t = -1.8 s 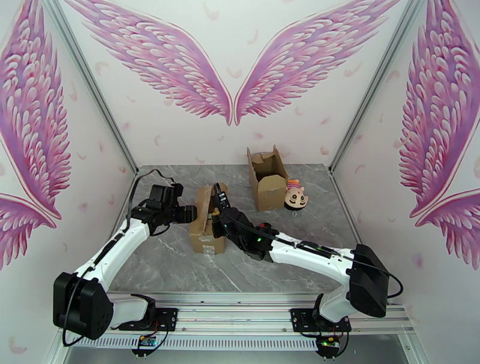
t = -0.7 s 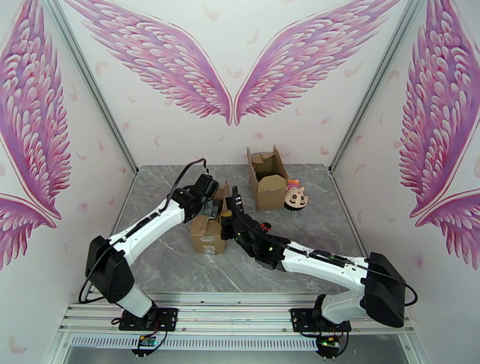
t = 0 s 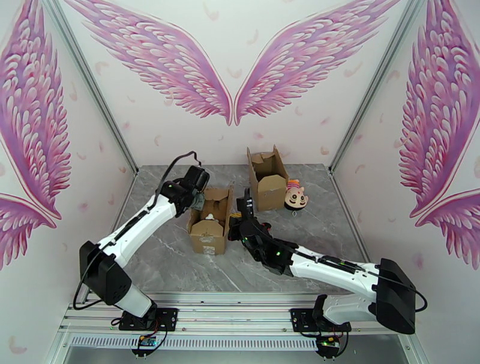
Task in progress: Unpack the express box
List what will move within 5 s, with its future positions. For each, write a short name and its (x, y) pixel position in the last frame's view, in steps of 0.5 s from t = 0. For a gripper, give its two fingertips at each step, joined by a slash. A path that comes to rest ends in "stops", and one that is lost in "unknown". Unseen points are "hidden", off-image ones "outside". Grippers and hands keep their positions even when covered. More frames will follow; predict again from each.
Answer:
left gripper: (198, 210)/(195, 210) (188, 207)/(187, 210) (194, 210)/(192, 212) (201, 213)/(198, 214) (198, 214)/(194, 215) (192, 215)/(189, 216) (188, 216)/(184, 217) stops
right gripper: (232, 214)/(230, 217) (239, 217)/(238, 220) (239, 216)/(237, 219) (238, 214)/(236, 217) (234, 208)/(233, 212) (230, 201)/(228, 205) (225, 197)/(222, 202) (216, 207)/(213, 213) (207, 217)/(204, 224) (202, 223)/(198, 230) (210, 220)/(205, 226)

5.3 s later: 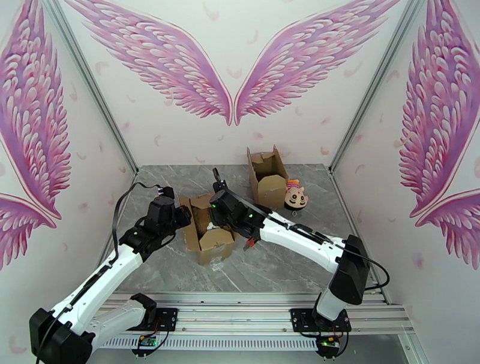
brown teddy bear: (210, 231) (209, 231) (209, 231) (208, 231) (207, 230) (206, 229) (205, 228) (203, 224) (200, 220) (199, 216) (199, 212)
left gripper: (188, 218)/(185, 219) (187, 218)/(184, 220) (187, 218)/(183, 220) (186, 219)/(182, 220) (185, 218)/(182, 219) (185, 217)/(181, 219) (185, 217)/(181, 219) (182, 218)/(179, 219) (180, 218)/(176, 219) stops
right gripper: (217, 216)/(213, 223) (212, 217)/(208, 224) (208, 217)/(204, 225) (204, 217)/(200, 226) (201, 219)/(196, 227) (199, 220)/(195, 226) (198, 220)/(194, 225) (201, 217)/(197, 222) (203, 213)/(200, 219) (204, 211)/(202, 216) (208, 200)/(205, 207)

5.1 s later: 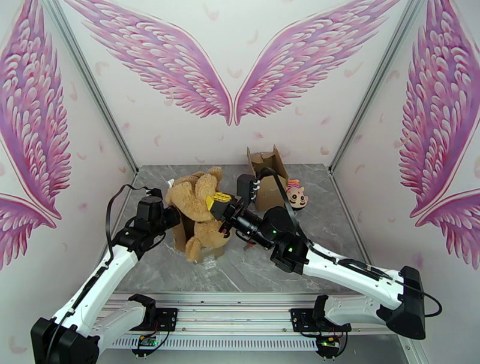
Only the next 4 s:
taped cardboard box: (199, 226) (188, 219) (184, 204) (185, 197) (186, 196) stops
brown teddy bear: (199, 211) (222, 197) (230, 195) stops
left gripper: (177, 217)/(173, 219) (174, 204)/(170, 206) (172, 185)/(168, 186) (173, 178)/(170, 179) (174, 168)/(171, 173) (163, 201)/(152, 205) (162, 219)/(141, 223) (170, 221)/(139, 224) (172, 221)/(140, 222)
right gripper: (209, 198)/(205, 205) (229, 186)/(227, 192) (229, 188)/(227, 194) (226, 189)/(224, 195) (223, 182)/(219, 190) (264, 199)/(288, 204) (285, 211)/(320, 212) (285, 213)/(315, 213) (283, 213)/(313, 213)

